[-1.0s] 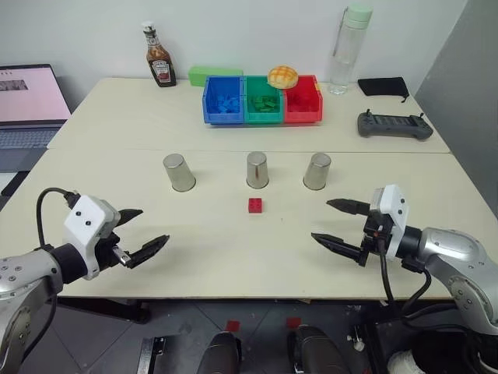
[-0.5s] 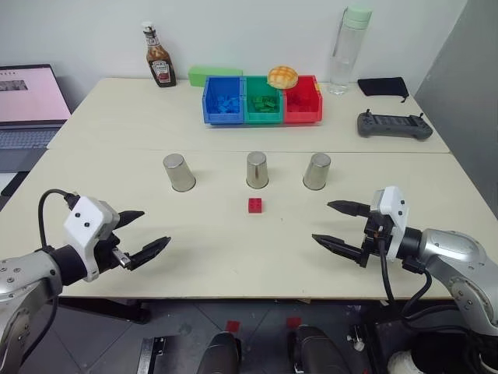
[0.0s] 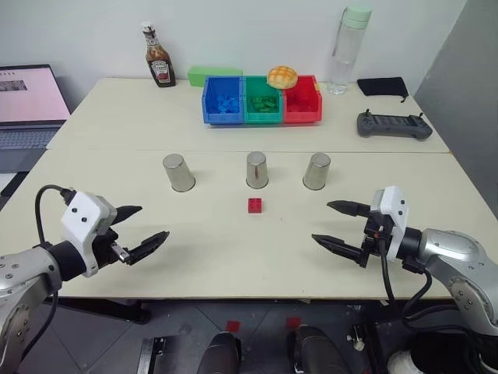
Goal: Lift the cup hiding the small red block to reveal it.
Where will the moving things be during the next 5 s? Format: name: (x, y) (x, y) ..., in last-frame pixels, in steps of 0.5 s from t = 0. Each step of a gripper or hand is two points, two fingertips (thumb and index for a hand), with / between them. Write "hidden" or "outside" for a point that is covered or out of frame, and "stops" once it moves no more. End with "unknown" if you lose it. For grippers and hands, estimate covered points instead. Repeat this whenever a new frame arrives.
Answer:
steel cup: (257, 170) (257, 170) (257, 170) (252, 183) (271, 178) (315, 177) stops
steel cup: (317, 171) (317, 171) (317, 171) (317, 171) (291, 172) (246, 175) stops
left gripper: (170, 232)/(142, 207) (171, 231)/(145, 206) (172, 230)/(146, 205) (173, 229)/(146, 204) (173, 228)/(146, 203) (176, 228)/(150, 203) (191, 229)/(168, 201) (205, 230)/(185, 199) (225, 233)/(207, 201) (226, 233)/(209, 201) (223, 233)/(205, 202)
right gripper: (311, 235)/(327, 203) (311, 235)/(326, 203) (311, 235)/(326, 204) (311, 236)/(326, 204) (311, 236)/(326, 204) (311, 233)/(326, 203) (316, 219)/(336, 194) (321, 204)/(345, 185) (312, 189)/(337, 178) (301, 180)/(328, 169) (300, 177)/(326, 167)
hand on the left: outside outside (275, 175)/(241, 158) (266, 188)/(238, 183) (281, 182)/(258, 181) (324, 180)/(302, 178) outside outside outside outside outside
hand on the right: outside outside outside (321, 161)/(296, 177) (296, 164)/(277, 175) (249, 168)/(230, 176) outside outside outside outside outside

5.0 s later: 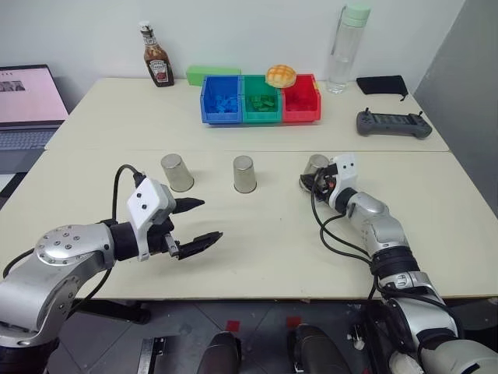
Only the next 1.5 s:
steel cup: (314, 173) (339, 158) (344, 166) (349, 174)
left gripper: (223, 233)/(205, 202) (223, 231)/(205, 199) (224, 227)/(205, 196) (225, 223)/(205, 193)
right gripper: (300, 177)/(326, 167) (324, 164)/(350, 155) (333, 161)/(363, 151) (343, 157)/(376, 147)

